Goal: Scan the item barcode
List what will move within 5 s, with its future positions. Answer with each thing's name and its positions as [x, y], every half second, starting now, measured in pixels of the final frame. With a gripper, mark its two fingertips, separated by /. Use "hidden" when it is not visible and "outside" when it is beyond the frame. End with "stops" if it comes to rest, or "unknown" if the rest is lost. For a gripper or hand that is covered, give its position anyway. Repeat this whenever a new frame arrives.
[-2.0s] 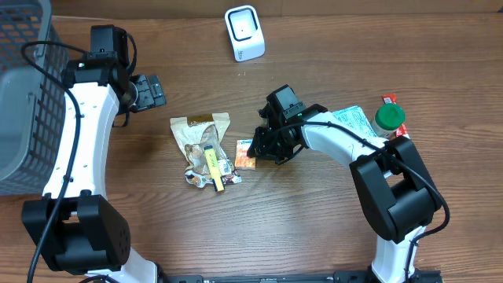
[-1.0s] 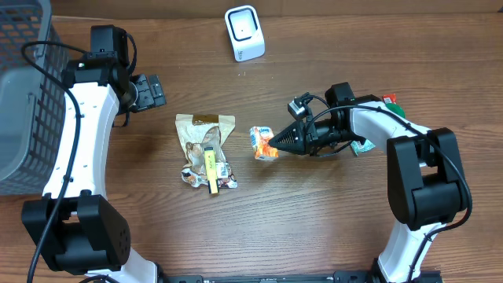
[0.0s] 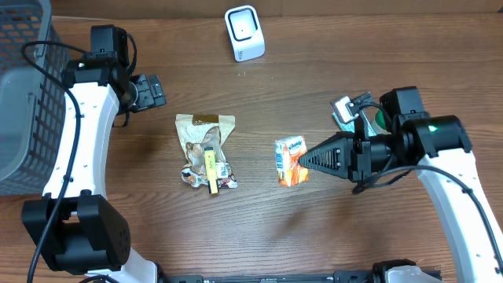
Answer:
small orange tissue pack: [292, 160] [290, 158] [297, 131] [309, 58] hidden hidden [242, 11] [248, 17] hidden [357, 118] [368, 152]
right gripper: [299, 160]/[301, 163] [297, 156]/[299, 159] [303, 130]/[306, 133] [314, 60]/[317, 64] [282, 41]/[285, 44] [250, 23]/[254, 24] [241, 13]/[245, 14] [247, 19]/[251, 20] [289, 28]/[293, 30] [353, 115]/[361, 115] [318, 125]/[330, 127]

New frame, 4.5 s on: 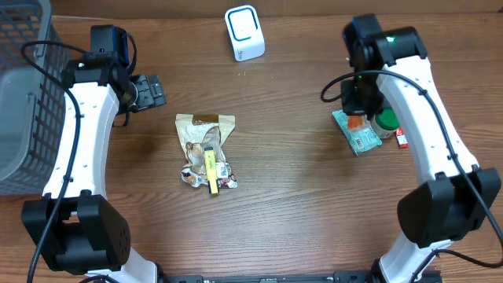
small orange tissue pack: [357, 118] [368, 152] [378, 186] [380, 190] stops
yellow highlighter: [211, 171] [211, 171] [211, 171] hidden hidden hidden hidden [247, 174] [270, 161] stops
right gripper: [353, 115]/[361, 115] [318, 125]/[330, 127] [284, 136]/[300, 138] [244, 158]/[260, 159] [224, 170]/[240, 172] [204, 182]/[220, 185] [214, 187]/[224, 186] [245, 188]/[254, 187] [268, 174]/[278, 173] [269, 175]/[279, 175] [271, 176]/[281, 177]

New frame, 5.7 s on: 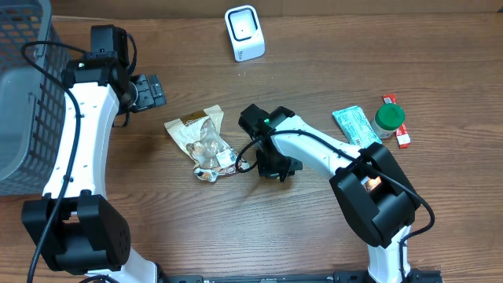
yellow highlighter: [272, 158] [263, 135] [275, 121] [285, 114] [287, 113] [286, 116] [283, 63] [277, 7] [261, 23] [253, 33] [252, 39]
right gripper: [272, 178]/[282, 178] [263, 152]/[268, 155] [277, 141]/[280, 144] [287, 137]/[289, 140] [288, 135]/[290, 139] [289, 138]/[292, 141] [283, 86]/[288, 89] [273, 31]/[279, 33] [259, 41]/[265, 41] [252, 49]/[258, 48] [251, 54]/[257, 53]

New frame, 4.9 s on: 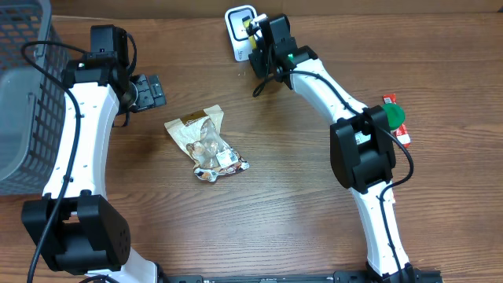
yellow highlighter: [252, 38] [253, 42] [250, 12] [266, 23] [330, 66] [364, 106] [360, 127] [353, 126] stops
right gripper: [251, 53]/[257, 53] [251, 57]/[258, 57] [248, 29]/[255, 29] [264, 38]/[271, 37] [326, 75]/[334, 74] [359, 109]/[368, 109] [345, 125]/[357, 127] [292, 123]/[310, 124] [207, 118]/[218, 133] [194, 113]/[205, 133] [214, 117]/[222, 138]

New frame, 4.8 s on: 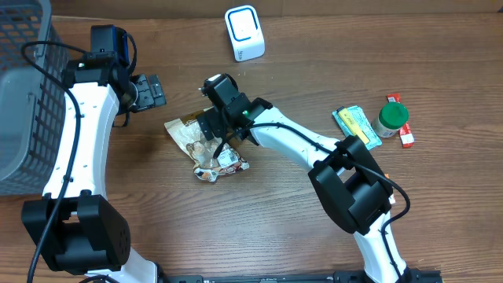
beige and clear snack pouch: [205, 143] [229, 140] [233, 140] [233, 140] [233, 146] [233, 148] [235, 153] [238, 150] [249, 147] [245, 106] [242, 16]
right gripper: [200, 118]/[211, 139] [236, 117]/[239, 136] [240, 109]/[246, 133] [241, 118]/[249, 140] [243, 127]/[249, 147] [240, 116]/[248, 138] [246, 130]/[252, 143] [255, 132]/[259, 138] [268, 129]/[271, 133] [267, 91]/[270, 96] [273, 5]/[277, 9]

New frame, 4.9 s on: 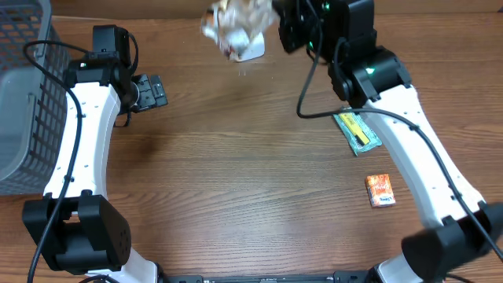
beige and clear snack pouch: [242, 16] hidden [263, 2] [253, 5] [268, 7] [274, 8] [259, 15] [244, 28] [243, 28] [261, 35] [290, 91]
right gripper: [273, 5]/[277, 9] outside [277, 2]/[283, 2] [268, 6]/[274, 6] [278, 8]/[284, 8] [280, 9]/[286, 9] [262, 14]/[268, 15] [244, 27]/[251, 28] [243, 28]/[249, 28] [272, 24]/[278, 26] [286, 71]/[297, 69]

